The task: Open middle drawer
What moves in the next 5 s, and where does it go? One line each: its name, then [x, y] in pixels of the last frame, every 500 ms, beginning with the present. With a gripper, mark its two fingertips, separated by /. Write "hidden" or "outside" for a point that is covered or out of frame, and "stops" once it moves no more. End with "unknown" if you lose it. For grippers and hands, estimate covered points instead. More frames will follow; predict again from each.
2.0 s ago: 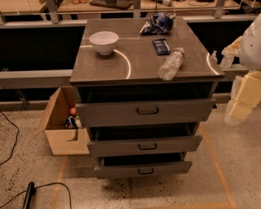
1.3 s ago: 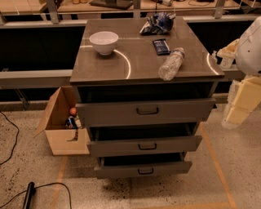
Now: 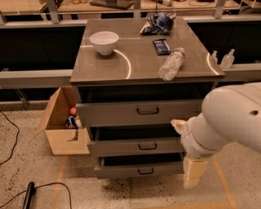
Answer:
robot gripper: [172, 122]/[188, 186] [164, 138]/[182, 198] [166, 140]/[183, 201] [169, 140]/[179, 194] [165, 138]/[172, 186] [161, 138]/[167, 181] [159, 136]/[164, 177] [157, 135]/[161, 173] [156, 132]/[160, 169] [155, 131]/[160, 164] [154, 136]/[157, 157]

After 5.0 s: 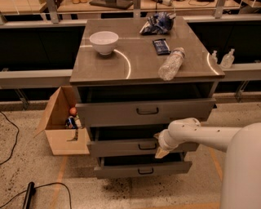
gray drawer with black handle: [144, 140] [145, 142] [145, 144] [145, 145] [145, 145] [145, 145] [145, 146] [146, 148] stops
robot gripper: [154, 136]/[157, 157] [155, 139]/[157, 155] [155, 142]/[157, 156] [155, 137]/[161, 165] [155, 137]/[161, 167] [154, 138]/[161, 167] [154, 145]/[158, 158] [156, 145]/[165, 166] [159, 144]/[171, 174] [162, 144]/[169, 163] [164, 144]/[166, 152]

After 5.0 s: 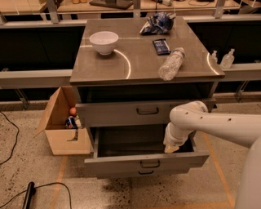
gray drawer with black handle: [146, 150] [146, 150] [146, 150] [146, 150] [146, 151] [147, 154] [147, 157] [148, 160] [148, 163] [149, 166] [149, 168]
robot gripper: [164, 144]/[166, 152] [161, 145]/[163, 150] [158, 145]/[159, 147] [155, 150]/[157, 152] [153, 153]/[154, 156] [151, 157]/[153, 161] [150, 164]/[152, 167] [148, 171]/[151, 174] [147, 177]/[150, 180] [147, 184]/[150, 186] [148, 189]/[152, 192]

